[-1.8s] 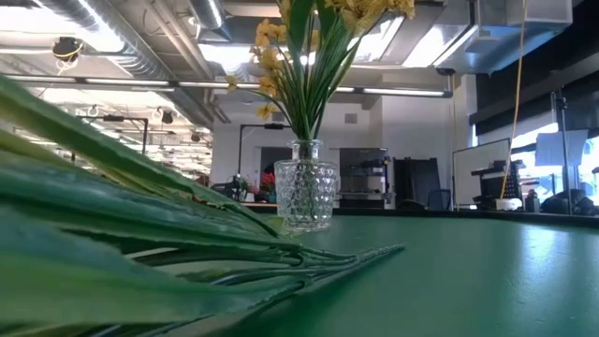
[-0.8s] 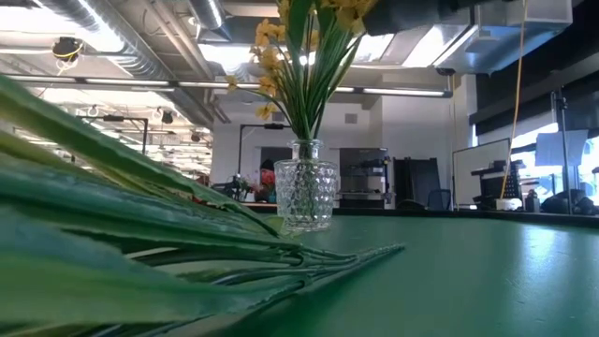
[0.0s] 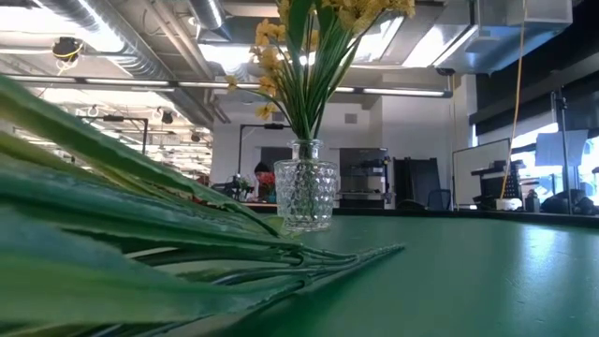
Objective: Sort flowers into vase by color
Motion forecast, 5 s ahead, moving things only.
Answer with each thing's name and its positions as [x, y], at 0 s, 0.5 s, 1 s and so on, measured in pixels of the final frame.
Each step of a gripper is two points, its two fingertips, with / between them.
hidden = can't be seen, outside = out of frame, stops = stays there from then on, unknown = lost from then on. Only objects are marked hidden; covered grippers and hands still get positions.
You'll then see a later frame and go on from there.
robot's right gripper: outside [398, 178]/[326, 177] [380, 275]/[339, 260] [375, 248]/[373, 247] outside outside outside outside outside outside outside

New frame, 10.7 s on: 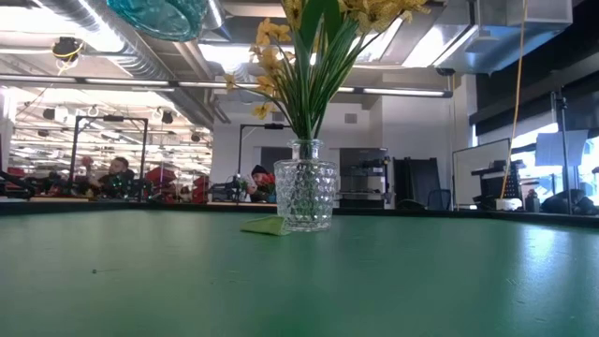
red flower bouquet: hidden hidden hidden hidden hidden hidden hidden hidden hidden [146, 40] [165, 63]
teal glass vase: [157, 14] [166, 11] [169, 9] [163, 9] [183, 7] [212, 3] hidden hidden [123, 53] [136, 142] [153, 171]
robot's left gripper: outside outside outside outside outside outside outside outside [158, 49]/[160, 17] [158, 146]/[169, 139] [166, 174]/[183, 177]

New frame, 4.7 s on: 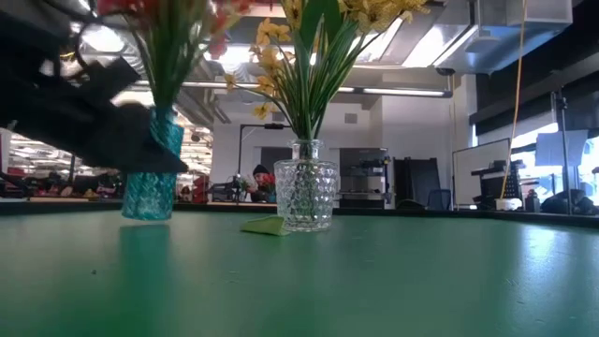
red flower bouquet: [168, 56] [163, 67] [156, 66] [167, 64] stops
robot's left gripper: [170, 167]/[184, 168] [160, 178]/[179, 180] [154, 197]/[178, 199] [146, 218]/[167, 221] [114, 204]/[130, 210] [117, 112]/[118, 98] [110, 35]/[110, 34] [93, 65]/[93, 65] [95, 116]/[95, 116] [84, 87]/[84, 87] [132, 7]/[132, 7]
robot's right gripper: outside outside outside outside outside [462, 8]/[446, 33] [477, 40]/[466, 60] [483, 45]/[479, 50] [470, 85]/[469, 85] [469, 77]/[468, 77] [471, 76]/[471, 77]

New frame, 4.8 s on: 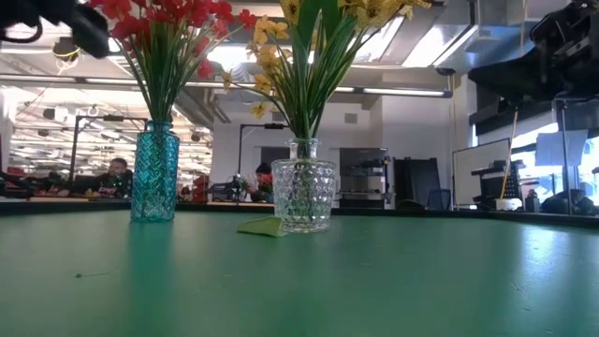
robot's left gripper: outside [148, 44]/[148, 44] [140, 79]/[140, 79] [120, 73]/[120, 73] stops
robot's right gripper: [470, 75]/[470, 75] [472, 81]/[472, 81] [472, 87]/[472, 87] [481, 84]/[481, 85] [483, 83]/[483, 84] [475, 91]/[475, 91] stops

